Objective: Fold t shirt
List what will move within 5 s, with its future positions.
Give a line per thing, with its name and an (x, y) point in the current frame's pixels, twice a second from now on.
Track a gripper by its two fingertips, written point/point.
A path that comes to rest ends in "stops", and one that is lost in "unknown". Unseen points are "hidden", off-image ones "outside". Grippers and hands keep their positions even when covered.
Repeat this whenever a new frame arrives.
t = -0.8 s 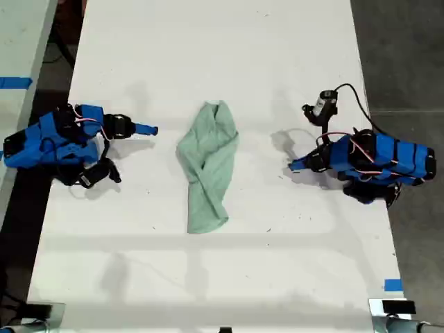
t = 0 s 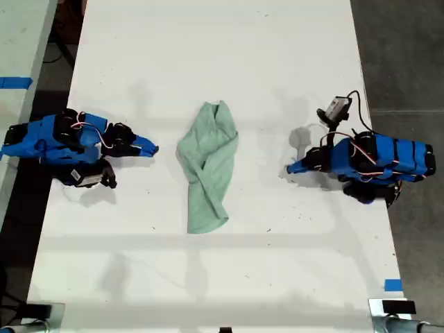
green t-shirt: (209, 165) (209, 165) (209, 165) (209, 166) (209, 167) (209, 167) (208, 185) (213, 183) (216, 179) stops
robot's left gripper: (157, 156)/(158, 154) (168, 165)/(174, 162) (199, 220)/(209, 221) (199, 228)/(211, 230) (202, 231)/(203, 232) (202, 231)/(203, 231) (191, 239)/(191, 239) (189, 160)/(195, 159) (169, 83)/(171, 81) (154, 116)/(154, 116) (154, 144)/(155, 143)
robot's right gripper: (294, 172)/(291, 171) (273, 176)/(262, 177) (229, 199)/(213, 205) (230, 204)/(214, 210) (230, 204)/(214, 211) (229, 210)/(216, 216) (224, 237)/(222, 237) (220, 153)/(213, 155) (254, 99)/(246, 100) (306, 154)/(305, 154) (302, 179)/(301, 179)

